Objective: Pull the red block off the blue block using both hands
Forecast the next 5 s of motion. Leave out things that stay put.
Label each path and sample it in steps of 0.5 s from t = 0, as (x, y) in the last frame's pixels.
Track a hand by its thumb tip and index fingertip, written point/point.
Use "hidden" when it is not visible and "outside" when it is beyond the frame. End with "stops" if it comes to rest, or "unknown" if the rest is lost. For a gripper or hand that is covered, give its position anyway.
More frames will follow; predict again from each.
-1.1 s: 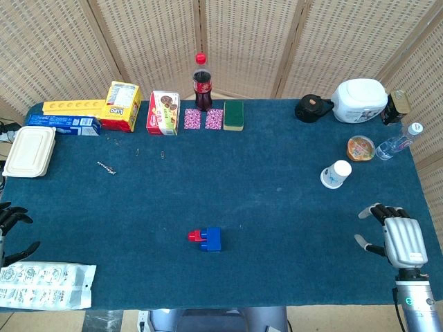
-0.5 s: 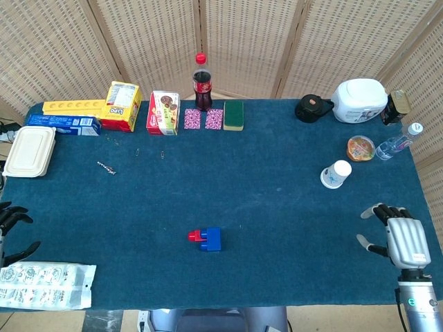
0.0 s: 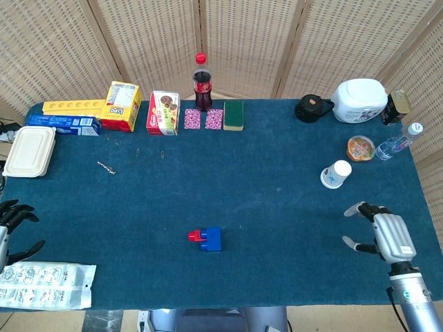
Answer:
red block: (197, 236) (197, 236) (197, 236) (197, 236) (197, 236) (194, 235) (193, 232) (196, 228) (202, 217) (204, 213) (204, 212)
blue block: (211, 239) (211, 239) (211, 239) (211, 239) (211, 239) (209, 235) (210, 233) (215, 231) (221, 221) (224, 218) (225, 216)
left robot hand: (44, 241)/(38, 221) (53, 236)/(48, 215) (58, 233)/(55, 212) (53, 233)/(50, 212) (45, 233)/(41, 212) (41, 234)/(36, 212) (49, 234)/(46, 213) (88, 235)/(90, 215) (146, 229)/(154, 211) (188, 219)/(197, 203) (199, 220)/(209, 203)
right robot hand: (343, 237)/(345, 214) (288, 255)/(276, 219) (248, 267)/(229, 223) (232, 262)/(213, 216) (219, 255)/(203, 210) (214, 248)/(202, 214) (214, 245)/(207, 220) (218, 242)/(212, 216) (225, 232)/(221, 205) (226, 229)/(224, 201) (228, 226)/(225, 199)

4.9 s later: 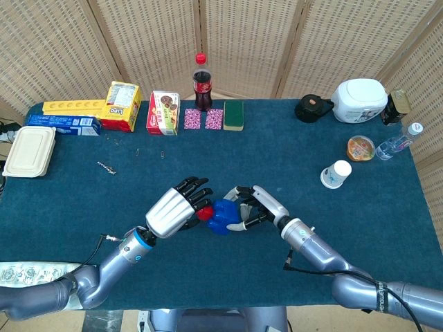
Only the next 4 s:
red block: (204, 212) (206, 211) (195, 206) (165, 203) (135, 211) (132, 216) (122, 222) (119, 231) (119, 231)
blue block: (224, 216) (228, 215) (231, 212) (236, 212) (247, 216) (253, 221) stops
left robot hand: (199, 220)/(210, 203) (199, 218)/(208, 204) (190, 213)/(196, 200) (162, 211)/(166, 197) (132, 220)/(134, 205) (129, 223)/(132, 209) (134, 226)/(152, 192) (117, 219)/(128, 174) (71, 230)/(65, 187)
right robot hand: (227, 227)/(224, 199) (230, 225)/(228, 198) (234, 222)/(232, 195) (239, 222)/(236, 196) (250, 228)/(246, 203) (258, 232)/(248, 195) (264, 223)/(255, 181) (279, 204)/(275, 175) (323, 204)/(325, 188)

